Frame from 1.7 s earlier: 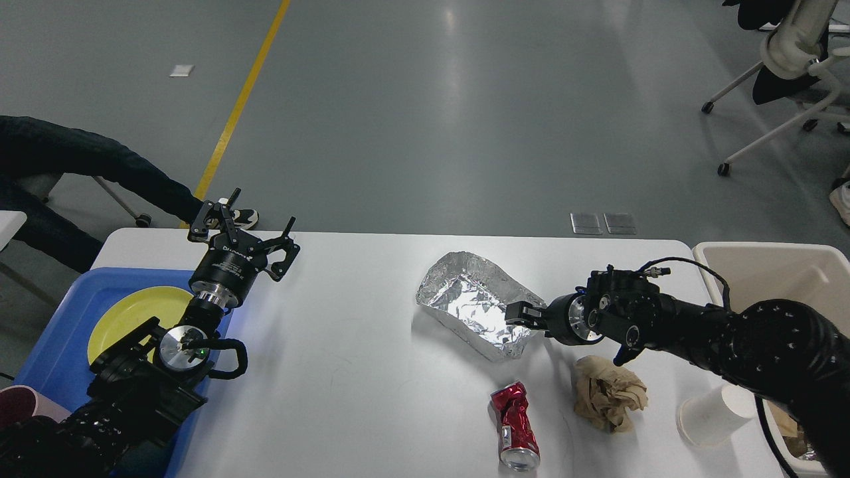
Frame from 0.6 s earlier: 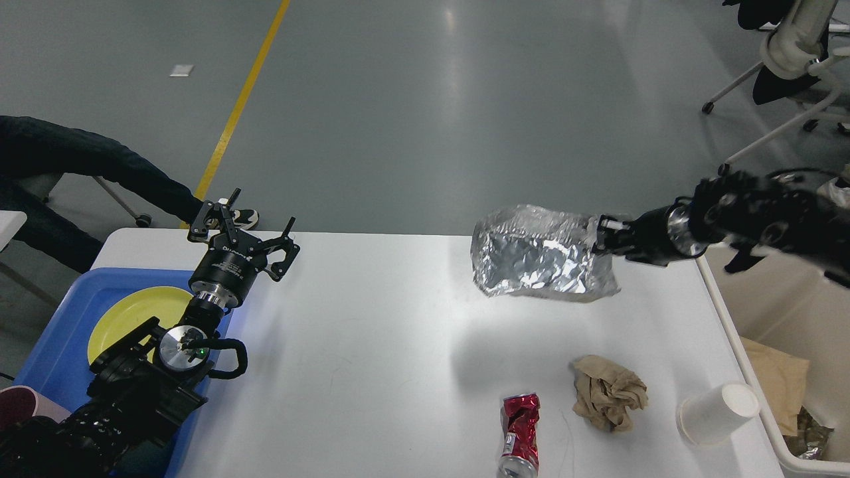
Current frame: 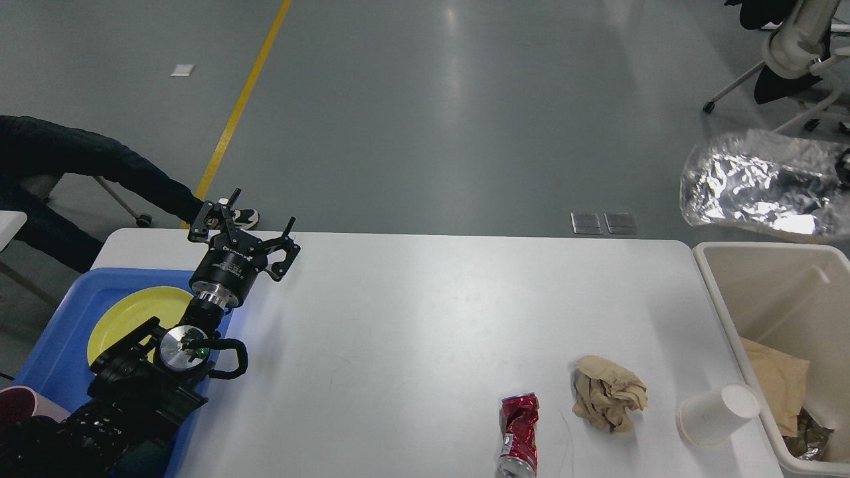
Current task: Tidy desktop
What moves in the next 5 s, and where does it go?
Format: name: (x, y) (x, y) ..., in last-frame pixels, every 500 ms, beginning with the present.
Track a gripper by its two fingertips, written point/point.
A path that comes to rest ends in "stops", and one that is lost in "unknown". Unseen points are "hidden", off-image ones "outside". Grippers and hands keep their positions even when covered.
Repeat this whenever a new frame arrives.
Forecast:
aluminum foil tray: (766, 185) (795, 324) (802, 388) (801, 396) stops
crumpled brown paper: (610, 393) (610, 393) (610, 393) (610, 393) (610, 393) (609, 394) (603, 391) (618, 353) (680, 256) (782, 246) (818, 314)
robot's right gripper: (847, 186)/(847, 186) outside (801, 244)/outside (666, 245)/(726, 249) (603, 330)/(660, 333) (592, 380)/(646, 386) (577, 390)/(618, 396) (607, 381)/(607, 381) (677, 262)/(677, 262) (783, 228)/(783, 228) (809, 313)/outside

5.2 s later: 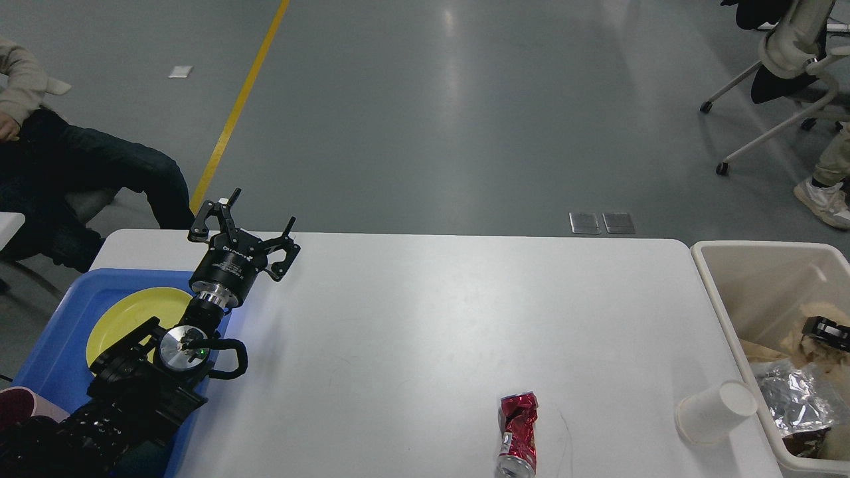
aluminum foil tray: (801, 398) (807, 420) stops
white paper cup: (716, 414) (716, 414) (716, 414) (716, 414) (716, 414) (716, 414) (715, 414) (713, 413) (710, 340) (736, 184) (792, 248)
robot's right gripper: (809, 329)/outside (794, 300)/outside (711, 257)/(777, 267) (698, 281)/(766, 291) (696, 386)/(762, 403) (698, 398)/(763, 414) (689, 398)/(746, 412) (707, 404)/(720, 407) (707, 345)/(707, 345) (729, 162)/(729, 162) (810, 269)/(832, 281)

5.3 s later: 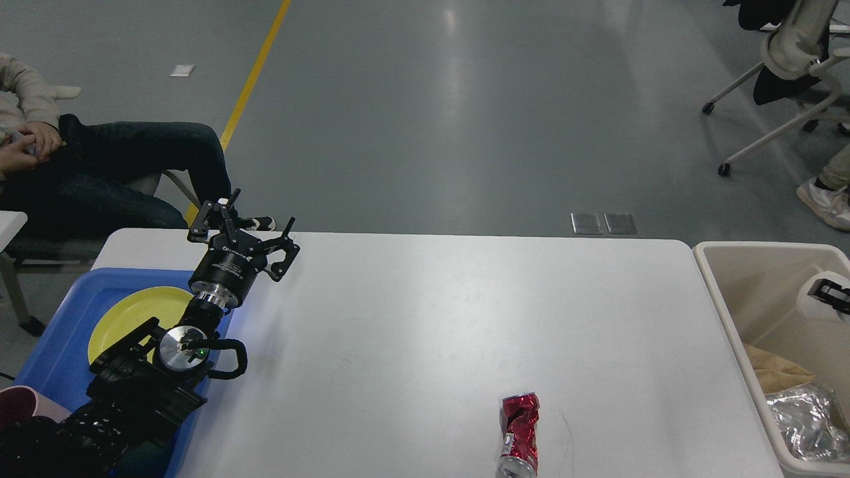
white paper cup: (823, 299) (778, 361) (754, 386) stops
crushed red can: (519, 436) (519, 436) (519, 436) (519, 436) (519, 436) (520, 436) (526, 431) (561, 369) (657, 229) (767, 228) (825, 321)
robot's right gripper: (814, 290)/outside (753, 291)/(810, 313) (605, 294)/(660, 305) (542, 384)/(599, 390) (507, 407)/(558, 421) (499, 422)/(546, 436) (519, 430)/(520, 431) (546, 380)/(546, 380) (648, 165)/(648, 165) (782, 210)/(782, 210) outside

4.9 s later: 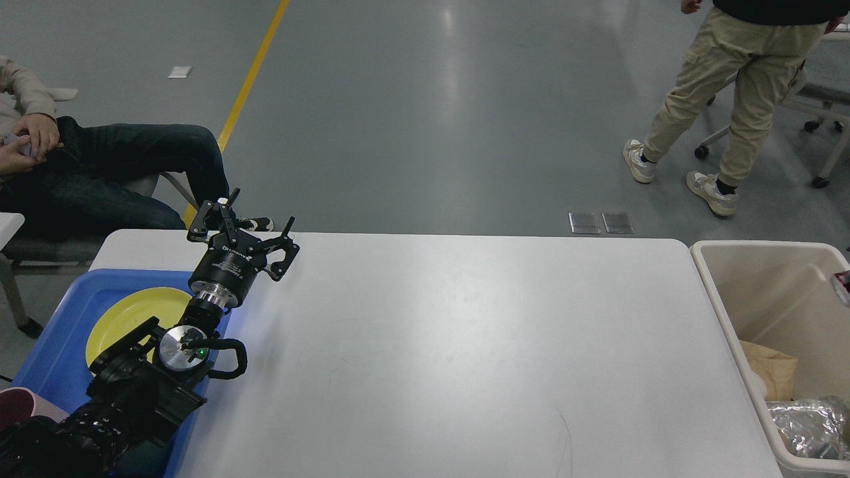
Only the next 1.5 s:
crushed red can: (847, 284) (786, 378) stops
robot's right gripper: outside outside (773, 146)/(760, 193) unknown

